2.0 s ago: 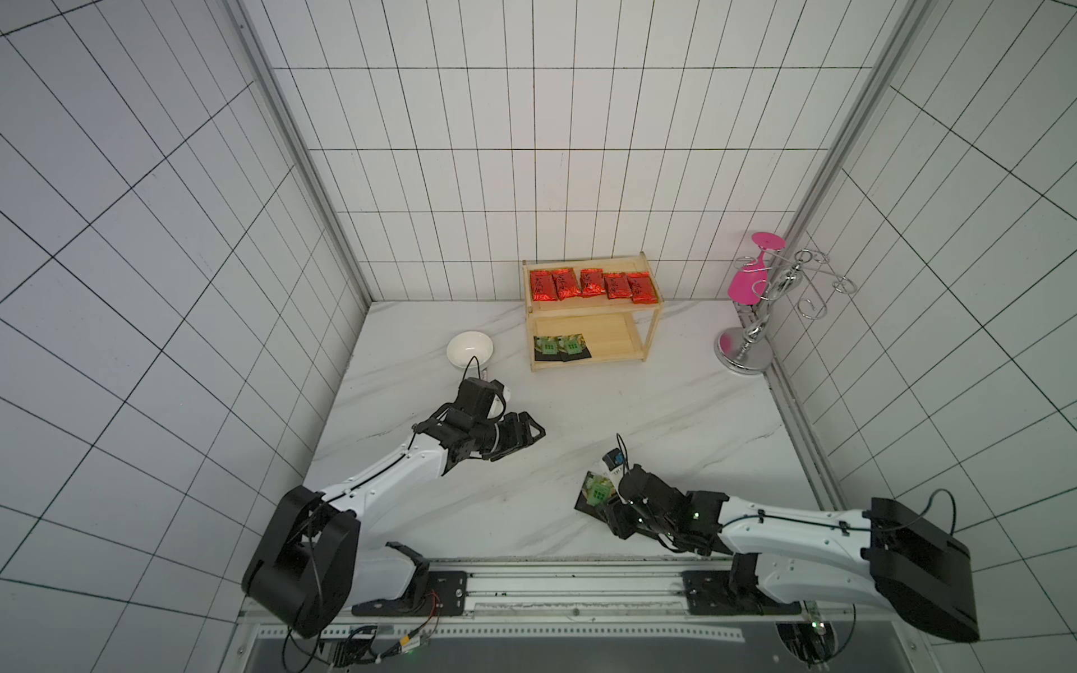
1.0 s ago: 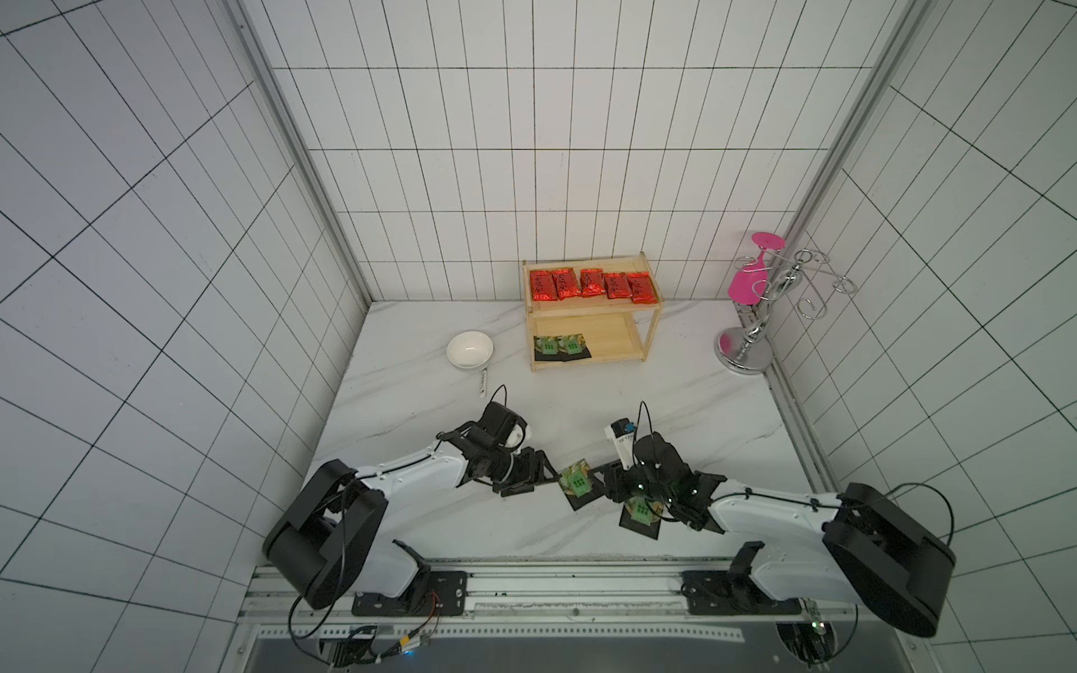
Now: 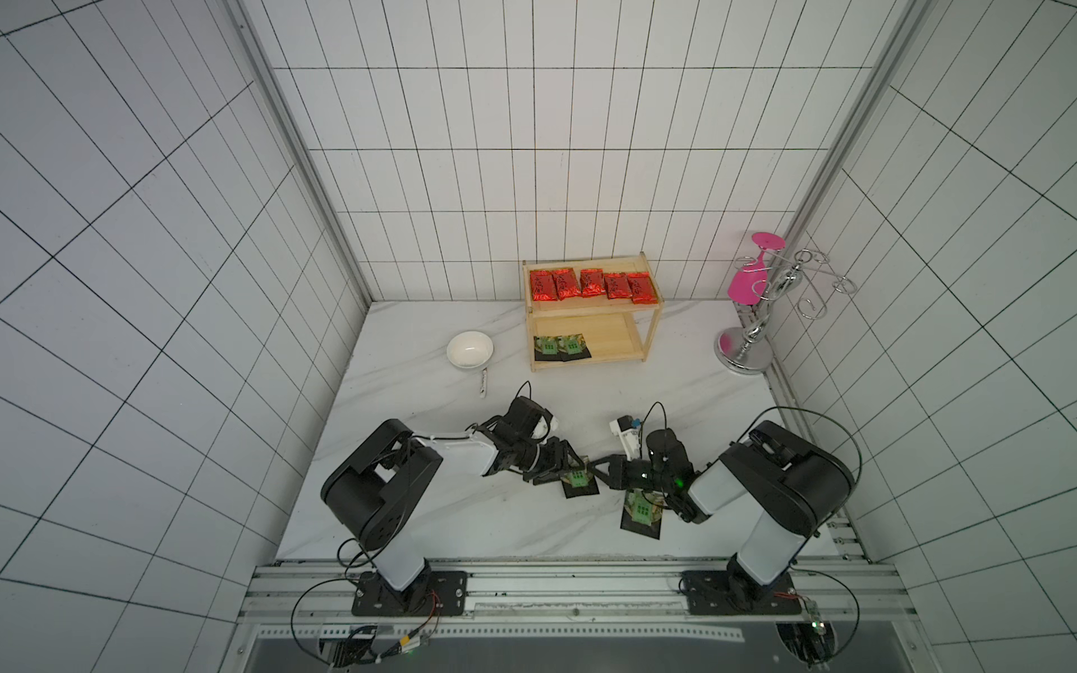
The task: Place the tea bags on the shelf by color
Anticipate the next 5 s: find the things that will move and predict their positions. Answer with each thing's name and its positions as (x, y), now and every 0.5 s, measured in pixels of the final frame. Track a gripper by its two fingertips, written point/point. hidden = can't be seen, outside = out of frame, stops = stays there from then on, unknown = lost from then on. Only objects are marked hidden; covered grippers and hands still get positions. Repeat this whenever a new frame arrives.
green tea bag: (577, 478) (577, 478) (576, 474) (567, 452) (563, 409) (565, 388) (562, 385) (565, 383) (568, 381) (573, 379) (591, 368)
robot's left gripper: (564, 476)/(583, 467) (560, 474)/(565, 471) (561, 469)/(564, 468) (558, 454)/(558, 454) (550, 400)/(550, 400) (553, 384)/(553, 384) (550, 381)/(550, 381) (549, 380)/(549, 379) (550, 379)/(550, 379) (551, 380)/(551, 379) (530, 387)/(540, 374)
robot's right gripper: (588, 467)/(589, 467) (591, 470)/(592, 470) (587, 468)/(588, 468) (597, 451)/(601, 451) (595, 407)/(599, 413) (578, 392)/(578, 405) (585, 389)/(582, 407) (581, 392)/(579, 408) (576, 389)/(575, 395) (573, 393)/(573, 393) (597, 382)/(597, 382)

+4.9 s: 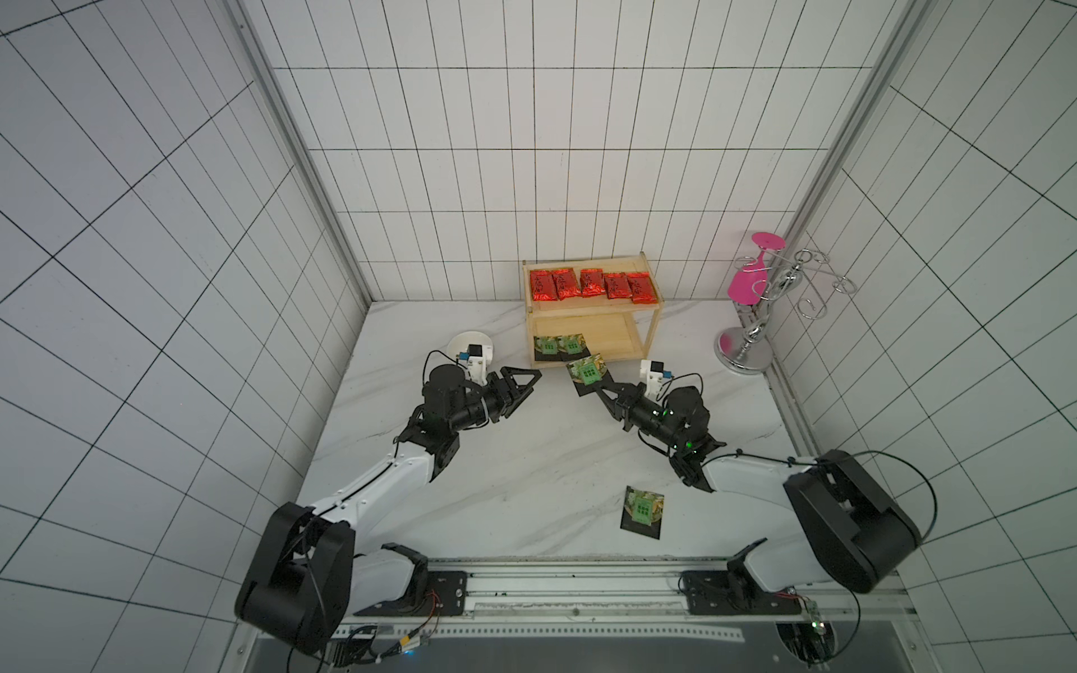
green tea bag: (589, 374) (599, 347) stops
robot's left gripper: (532, 387)/(540, 374) (529, 401)/(542, 388) (527, 404)/(540, 391) (526, 402)/(539, 390) (525, 403)/(539, 390) (525, 403)/(538, 390) (524, 402)/(538, 390) (524, 402)/(538, 390) (524, 403)/(537, 391) (526, 415)/(543, 406) (529, 442)/(558, 436)
robot's right gripper: (594, 384)/(594, 384) (601, 355)/(601, 356) (602, 350)/(602, 351) (600, 345)/(600, 345) (599, 342)/(599, 342) (596, 341)/(596, 342) (596, 339)/(596, 346) (599, 349)/(602, 357) (607, 345)/(612, 349) (609, 378)/(618, 381) (630, 511)/(655, 508)

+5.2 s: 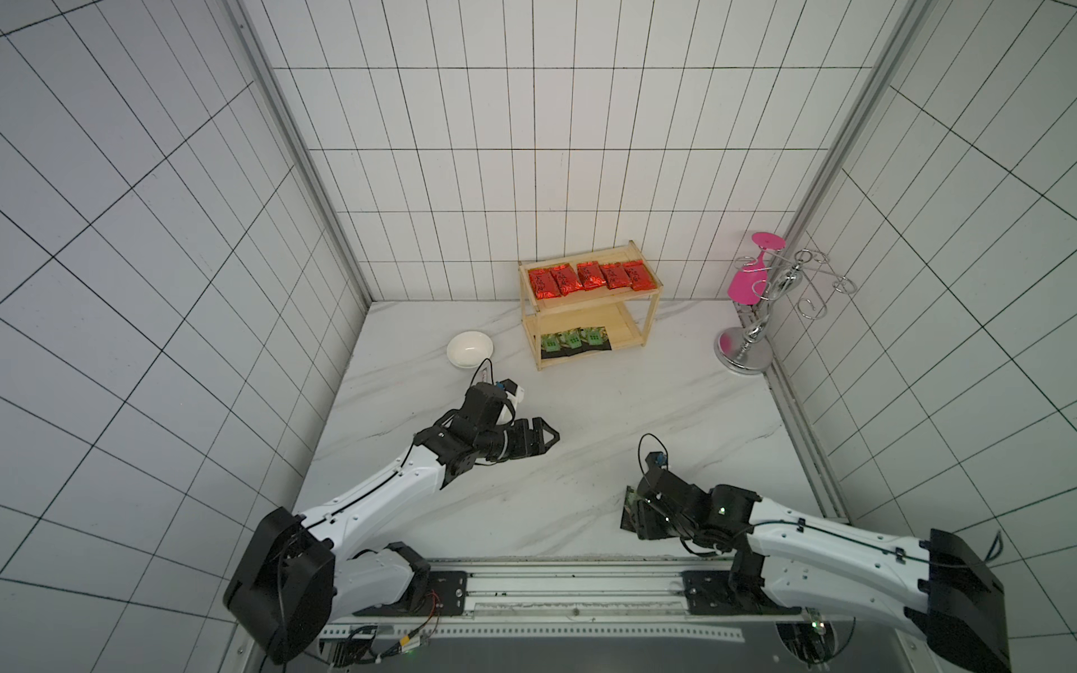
green tea bag: (643, 511) (624, 494) (598, 472) (591, 468) (591, 468) (591, 469) (591, 469) (593, 465) stops
robot's left gripper: (529, 444)/(558, 437) (531, 445)/(560, 438) (542, 468)/(566, 459) (559, 471)/(579, 465) (572, 463)/(589, 457) (565, 461)/(582, 454) (565, 461)/(582, 455) (569, 461)/(584, 455) (580, 461)/(585, 459) (575, 461)/(589, 455) (569, 462)/(585, 454)
robot's right gripper: (631, 519)/(657, 517) (615, 505)/(641, 503) (589, 465)/(607, 465) (604, 451)/(608, 452) (602, 451)/(605, 452) (602, 448)/(603, 448) (597, 451)/(598, 451) (593, 447)/(594, 447) (594, 442)/(594, 442) (613, 442)/(616, 443) (616, 465)/(624, 468)

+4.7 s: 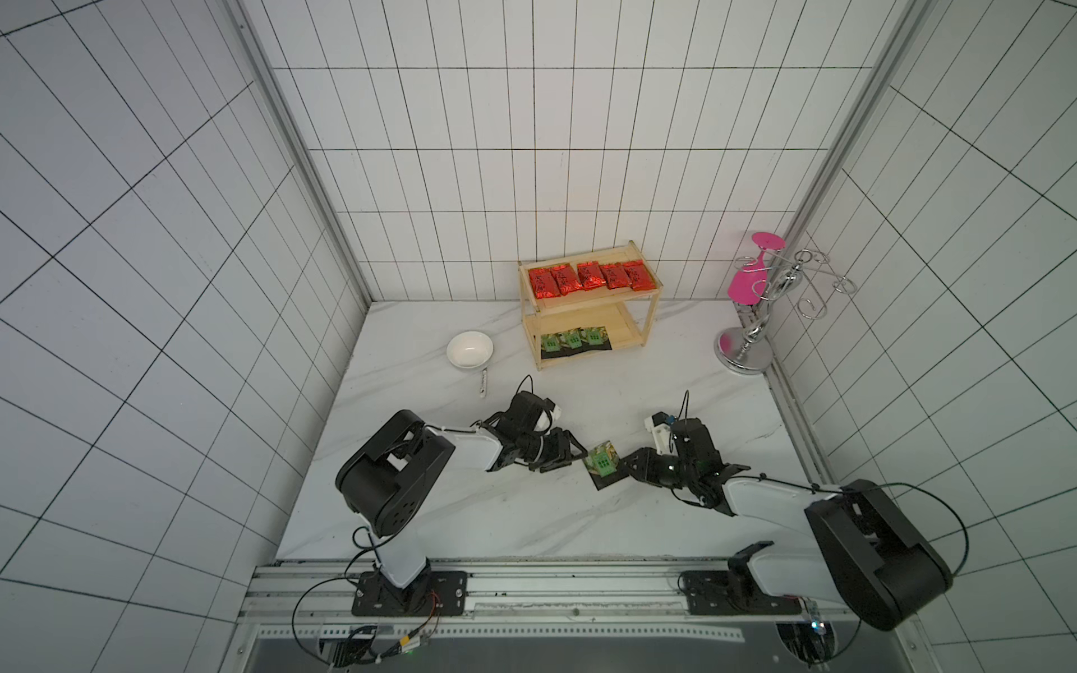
green tea bag: (604, 464) (595, 462) (589, 460) (589, 459) (595, 457) (602, 456) (588, 454) (583, 422) (584, 400) (585, 389) (590, 389)
robot's left gripper: (571, 461)/(586, 455) (567, 460)/(583, 453) (559, 456)/(575, 448) (562, 453)/(577, 445) (579, 451)/(590, 446) (587, 451)/(588, 451) (576, 451)/(576, 451) (572, 415)/(572, 415) (570, 396)/(571, 396) stops
robot's right gripper: (619, 463)/(626, 465) (609, 465)/(616, 468) (604, 459)/(605, 459) (602, 454)/(602, 454) (604, 450)/(604, 450) (603, 446)/(603, 446) (615, 440)/(619, 442) (632, 415)/(637, 423) (613, 403)/(612, 424) (601, 389)/(597, 403) (589, 393)/(589, 394)

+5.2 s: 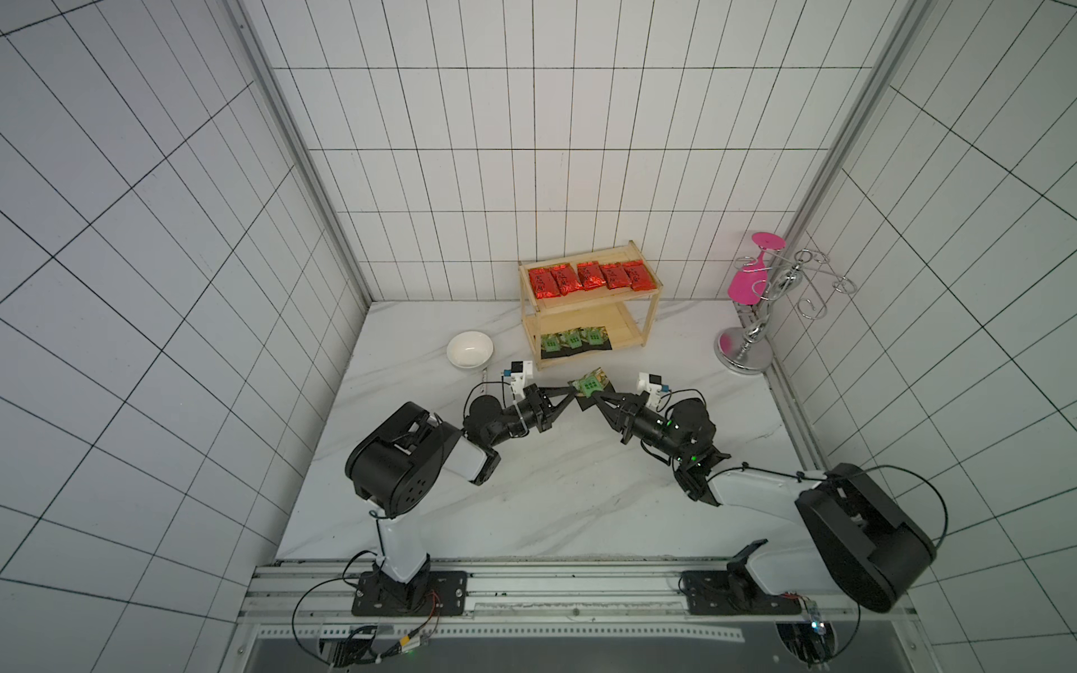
green tea bag: (592, 389) (608, 373) (616, 347) (621, 325) stops
robot's left gripper: (575, 390)/(575, 390) (551, 382)/(558, 369) (542, 405)/(556, 392) (541, 409)/(555, 396) (541, 409)/(555, 396) (539, 407)/(554, 395) (538, 406)/(553, 393) (537, 404)/(551, 392) (535, 402)/(550, 390) (532, 400)/(546, 388) (467, 378)/(507, 372)
robot's right gripper: (593, 393)/(593, 393) (609, 381)/(610, 381) (622, 350)/(623, 351) (626, 329)/(626, 329) (625, 325)/(625, 326) (624, 327)/(624, 327) (624, 327)/(624, 329) (624, 329)/(624, 334) (626, 320)/(629, 337) (628, 328)/(636, 351) (654, 367)/(685, 376)

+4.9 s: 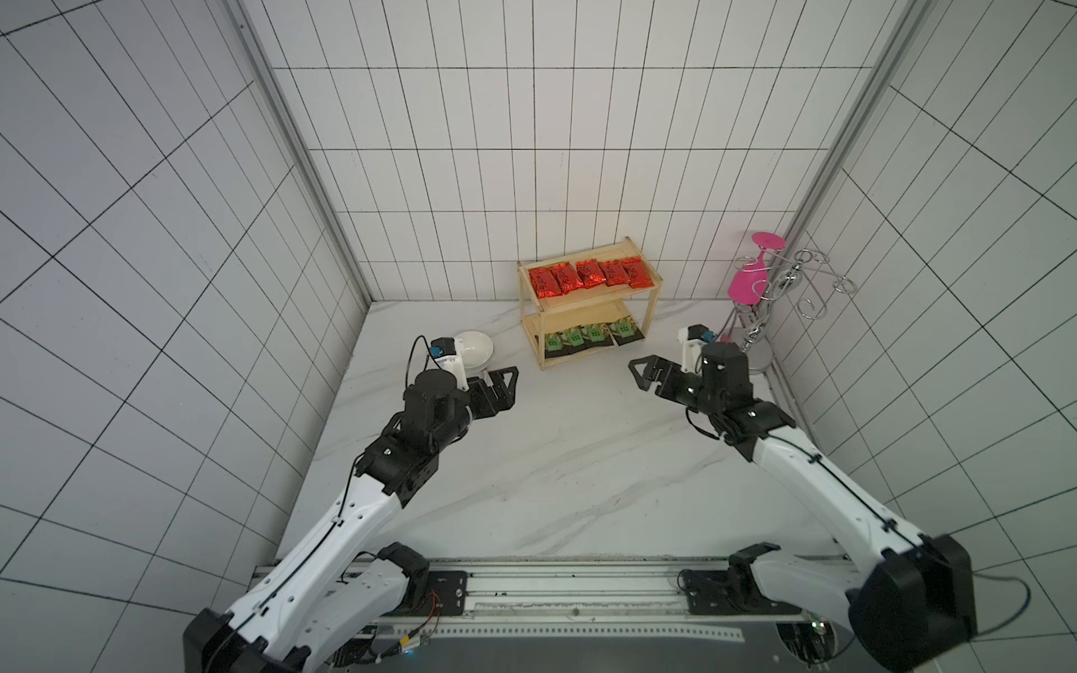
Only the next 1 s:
robot's left gripper: (478, 380)/(514, 370) (400, 403)/(442, 394) (409, 387)/(448, 380)
robot's right gripper: (632, 364)/(662, 375) (744, 385)/(780, 398) (715, 394)/(752, 405)

